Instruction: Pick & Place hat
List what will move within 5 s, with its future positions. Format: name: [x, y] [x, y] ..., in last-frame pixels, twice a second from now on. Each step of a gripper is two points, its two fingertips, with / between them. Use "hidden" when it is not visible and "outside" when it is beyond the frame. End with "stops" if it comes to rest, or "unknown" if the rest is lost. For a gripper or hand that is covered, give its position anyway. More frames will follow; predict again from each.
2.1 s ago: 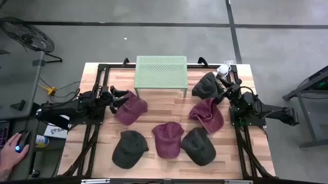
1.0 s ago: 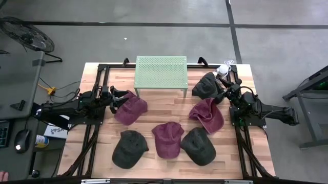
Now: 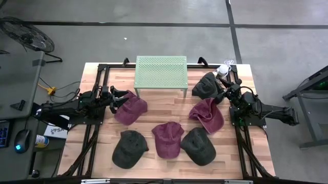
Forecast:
dark gray cap: [208, 87] [208, 87] [208, 87] [208, 87] [208, 87] [208, 87] [208, 87] [208, 87] [208, 87] [209, 86] [213, 81]
robot's right gripper: [215, 81]/[218, 79] [215, 81]/[219, 78] [211, 86]/[214, 82] [215, 81]/[219, 79] [216, 82]/[220, 80] [210, 88]/[216, 85] [205, 88]/[214, 82] [205, 89]/[212, 84] [208, 87]/[209, 86] [210, 85]/[210, 85] [215, 78]/[215, 78]

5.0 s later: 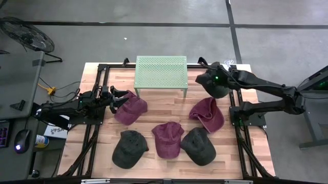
dark gray cap: [213, 81] [204, 78] [191, 71] [177, 64] [174, 65] [173, 67] [169, 67] [171, 67] stops
robot's right gripper: [214, 77]/[214, 77] [206, 74]/[206, 74] [189, 70]/[189, 70] [182, 61]/[182, 61] [177, 62]/[177, 62] [176, 64]/[176, 64] [174, 64]/[174, 64] stops

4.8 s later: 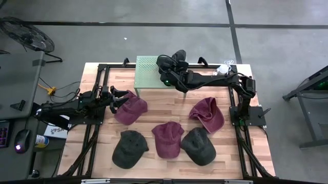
robot's right gripper: [174, 64]/[174, 64] [170, 66]/[175, 65] [170, 69]/[175, 65] [179, 90]/[179, 85] [181, 87]/[180, 82] [180, 84]/[180, 81] [180, 83]/[180, 82] [181, 80]/[181, 80] [182, 78]/[182, 78] [182, 78]/[182, 78] [179, 81]/[180, 80]

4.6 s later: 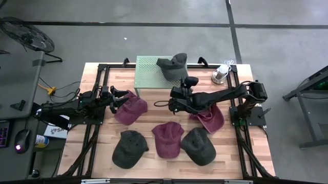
robot's right gripper: [182, 77]/[182, 77] [179, 82]/[179, 80] [176, 87]/[177, 82] [183, 86]/[185, 82] [192, 102]/[195, 97] [198, 117]/[200, 112] [199, 123]/[202, 118] [200, 120]/[203, 114] [197, 120]/[200, 113] [196, 119]/[199, 113] [198, 117]/[198, 116]

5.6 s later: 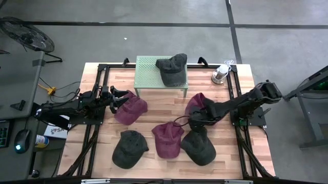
maroon cap: [201, 109] [194, 102] [175, 104] [161, 105] [154, 96] [152, 91] [150, 88] [151, 85] [153, 83] [153, 84] [153, 86]
robot's left gripper: [128, 93]/[129, 98] [128, 93]/[129, 98] [128, 93]/[129, 98] [128, 93]/[129, 98] [128, 93]/[129, 98] [129, 96]/[129, 103] [125, 89]/[126, 98] [134, 81]/[137, 94] [144, 78]/[147, 92] [145, 80]/[147, 90] [146, 86]/[146, 86]
robot's right gripper: [197, 113]/[197, 113] [195, 111]/[195, 111] [183, 115]/[183, 115] [171, 117]/[171, 116] [164, 107]/[164, 107] [162, 105]/[162, 104] [161, 97]/[161, 96] stops

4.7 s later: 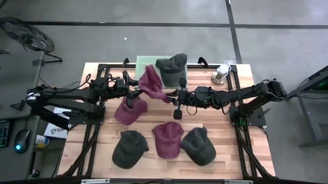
maroon cap: [153, 84] [153, 87] [146, 75] [148, 72] [145, 66] [148, 65] [153, 64] [155, 62] [152, 67] [150, 69] [149, 68]
robot's left gripper: [145, 82]/[146, 88] [146, 85]/[146, 85] [139, 73]/[139, 73] [143, 62]/[143, 62] [139, 54]/[139, 54] [143, 58]/[143, 58] [151, 54]/[152, 54] [148, 53]/[148, 53] [146, 57]/[146, 57] [144, 59]/[144, 59] [143, 56]/[144, 56]
robot's right gripper: [162, 96]/[162, 96] [162, 96]/[162, 94] [167, 89]/[170, 84] [172, 88]/[175, 83] [174, 89]/[177, 83] [174, 89]/[177, 83] [175, 90]/[177, 85] stops

